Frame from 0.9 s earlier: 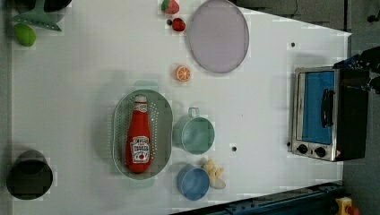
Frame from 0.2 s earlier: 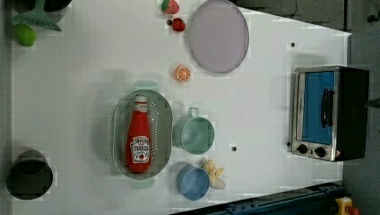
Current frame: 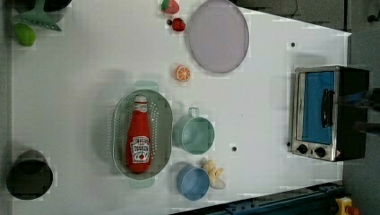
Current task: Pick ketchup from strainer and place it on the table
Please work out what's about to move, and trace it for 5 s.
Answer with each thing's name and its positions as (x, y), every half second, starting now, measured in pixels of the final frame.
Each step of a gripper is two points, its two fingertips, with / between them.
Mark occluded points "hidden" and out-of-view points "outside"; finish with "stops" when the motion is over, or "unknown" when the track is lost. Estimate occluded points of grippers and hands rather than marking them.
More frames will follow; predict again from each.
red plush ketchup bottle: (139, 137) (139, 137) (139, 137) (139, 137) (139, 136) (138, 136) (139, 140) (145, 153) (183, 129) (230, 96) (282, 87)
black robot gripper: (338, 101)/(354, 126) (222, 120)/(220, 125) (162, 148)/(159, 150) (146, 146)/(144, 149) (136, 142)/(132, 145) (133, 139)/(128, 141) (132, 143)/(127, 145) (135, 155)/(130, 156) (172, 129)/(168, 132) (219, 95)/(216, 99) (271, 85)/(270, 89)

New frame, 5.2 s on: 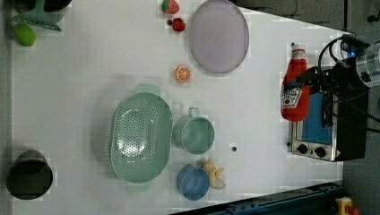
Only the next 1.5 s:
red plush ketchup bottle: (296, 86) (278, 91) (249, 114) (239, 123)
black robot gripper: (285, 84)/(284, 88) (269, 90)/(269, 93) (248, 108)/(260, 114) (261, 99)/(281, 106)

